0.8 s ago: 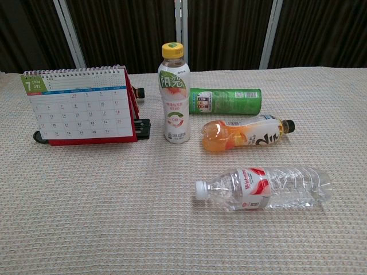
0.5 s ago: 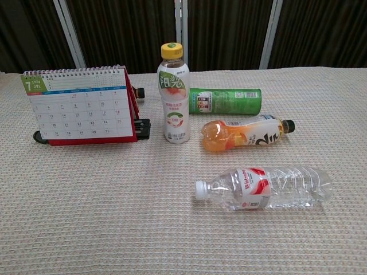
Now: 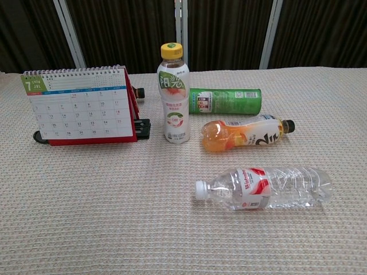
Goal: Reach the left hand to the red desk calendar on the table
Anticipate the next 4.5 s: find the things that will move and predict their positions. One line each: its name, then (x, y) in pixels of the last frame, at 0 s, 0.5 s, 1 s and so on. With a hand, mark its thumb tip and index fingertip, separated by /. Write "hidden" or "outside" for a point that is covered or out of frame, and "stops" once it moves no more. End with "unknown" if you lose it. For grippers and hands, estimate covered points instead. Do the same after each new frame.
red desk calendar: (82, 106) (82, 106) (82, 106) (82, 106) (83, 105) (83, 105) (82, 96) (82, 100) (83, 106) (83, 106)
left robot hand: outside outside (46, 132)/(25, 174) (42, 134)/(24, 175) (64, 129)/(46, 169) (80, 115)/(60, 152) (49, 16)/(51, 50) (52, 46)/(42, 108) (57, 66)/(44, 120) (51, 57)/(41, 113)

